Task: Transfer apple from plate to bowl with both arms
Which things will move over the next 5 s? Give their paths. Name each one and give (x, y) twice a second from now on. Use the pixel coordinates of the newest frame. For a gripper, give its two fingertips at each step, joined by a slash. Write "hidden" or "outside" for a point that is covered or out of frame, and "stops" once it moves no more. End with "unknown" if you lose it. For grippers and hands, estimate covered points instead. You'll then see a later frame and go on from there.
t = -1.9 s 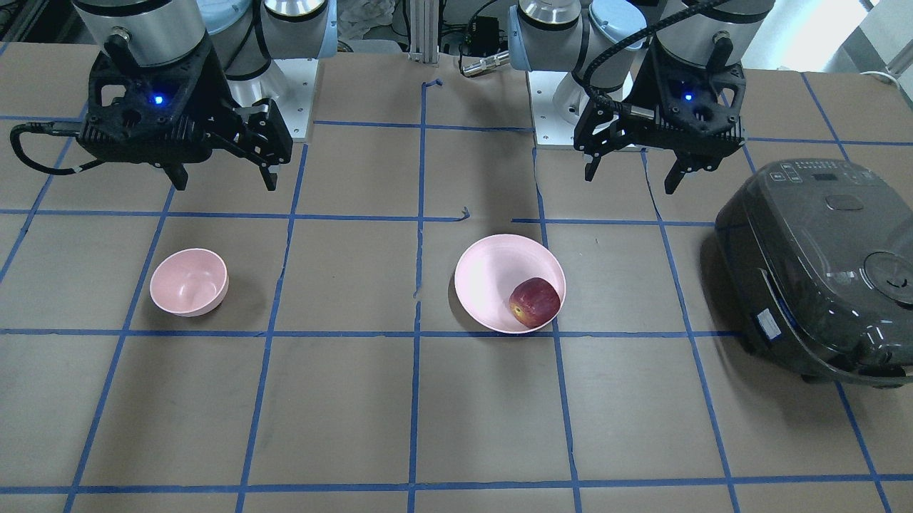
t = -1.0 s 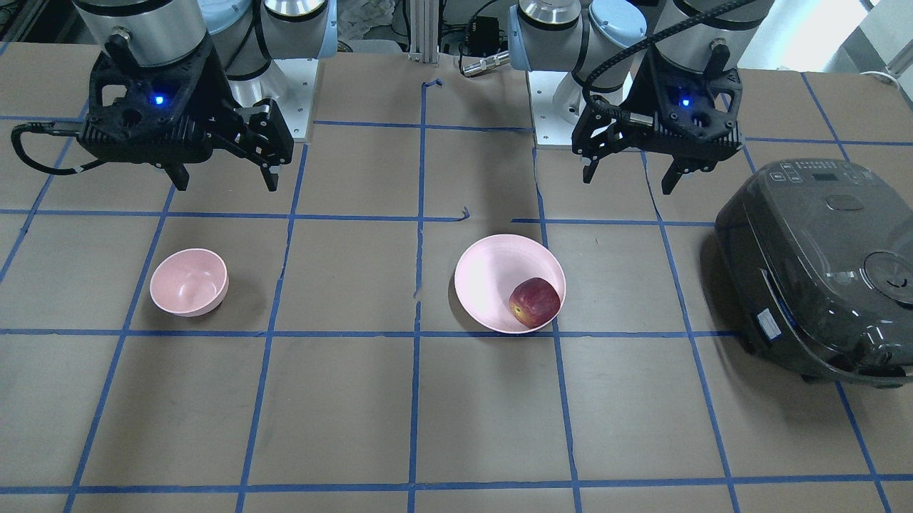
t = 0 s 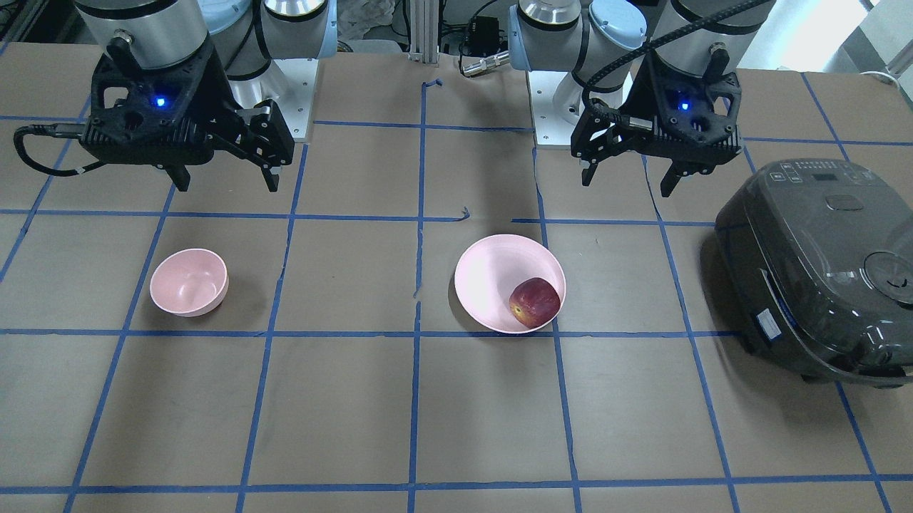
robot's left gripper: (659, 192)/(588, 183) (659, 191)/(588, 183) (659, 191)/(588, 184) (658, 192)/(587, 185) (658, 193)/(587, 185) (658, 202)/(587, 196) (636, 247)/(573, 252) (595, 275)/(544, 297) (568, 278)/(526, 305) (556, 285)/(516, 312) (551, 289)/(512, 314)
robot's right gripper: (271, 185)/(190, 185) (272, 185)/(190, 185) (271, 185)/(190, 184) (271, 185)/(189, 184) (271, 185)/(189, 185) (271, 185)/(189, 184) (271, 185)/(189, 185) (272, 185)/(190, 185) (234, 198)/(153, 196) (131, 234)/(56, 233) (154, 274)/(93, 273)

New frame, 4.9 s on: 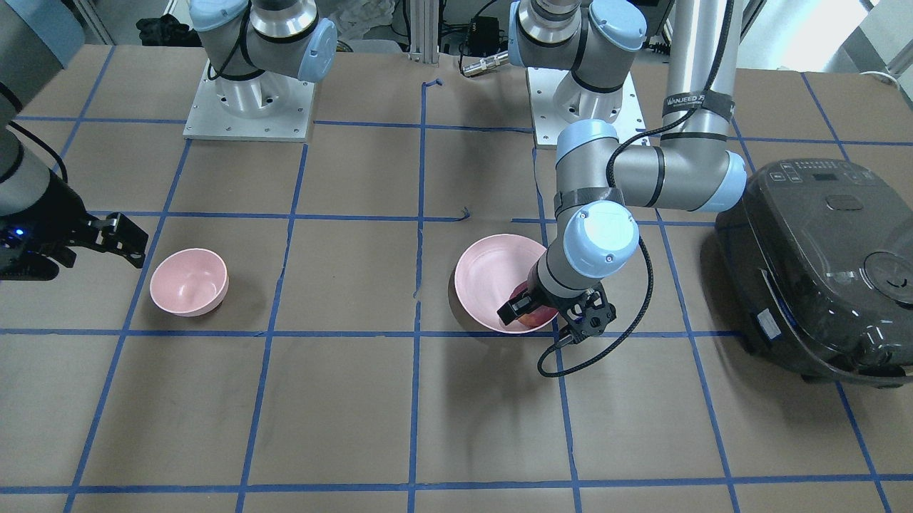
red apple: (535, 302) (536, 307) (537, 312) (521, 307) (505, 302) (488, 295) (470, 289) (460, 287) (423, 288) (390, 289) (362, 288)
small pink bowl: (188, 282) (188, 282) (191, 282) (236, 286) (281, 289) (314, 287) (337, 281) stops
robot's left gripper: (552, 289)/(512, 315) (547, 296)/(514, 310) (550, 305)/(515, 312) (543, 307)/(506, 311) (527, 302)/(487, 301) (509, 288)/(468, 283) (491, 284)/(450, 278) (484, 283)/(443, 277) (446, 285)/(405, 280) (392, 289)/(351, 288) (363, 282)/(324, 281)
robot's right gripper: (140, 262)/(76, 262) (181, 287)/(129, 286) (172, 292)/(151, 292) (164, 292)/(161, 292) (224, 293)/(222, 293) (305, 283)/(302, 283) (314, 279)/(309, 278) (305, 289)/(255, 285) (263, 232)/(188, 224) (250, 197)/(167, 190) (250, 204)/(167, 196)

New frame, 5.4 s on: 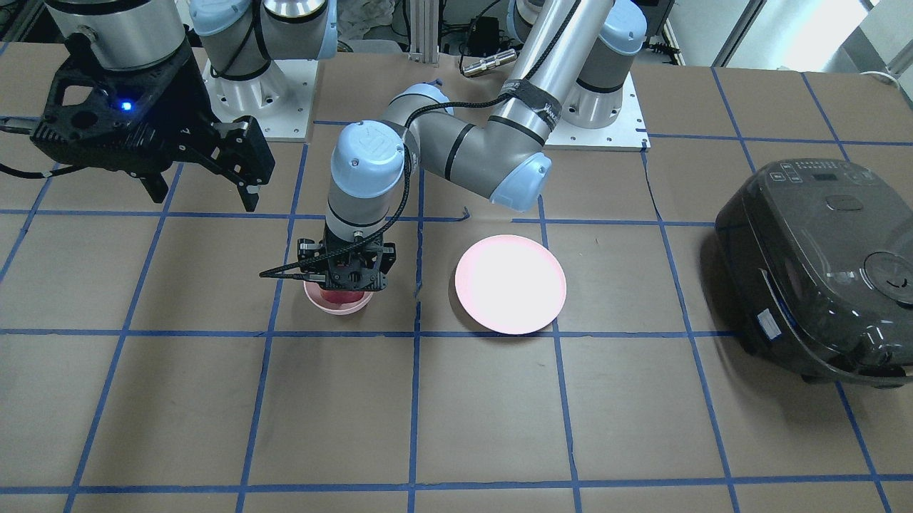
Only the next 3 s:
robot's left gripper: (362, 280)/(324, 280) (369, 270)/(316, 267) (412, 265)/(354, 257) (521, 247)/(457, 235) (630, 210)/(560, 207) (656, 187)/(584, 189) (650, 183)/(578, 183)

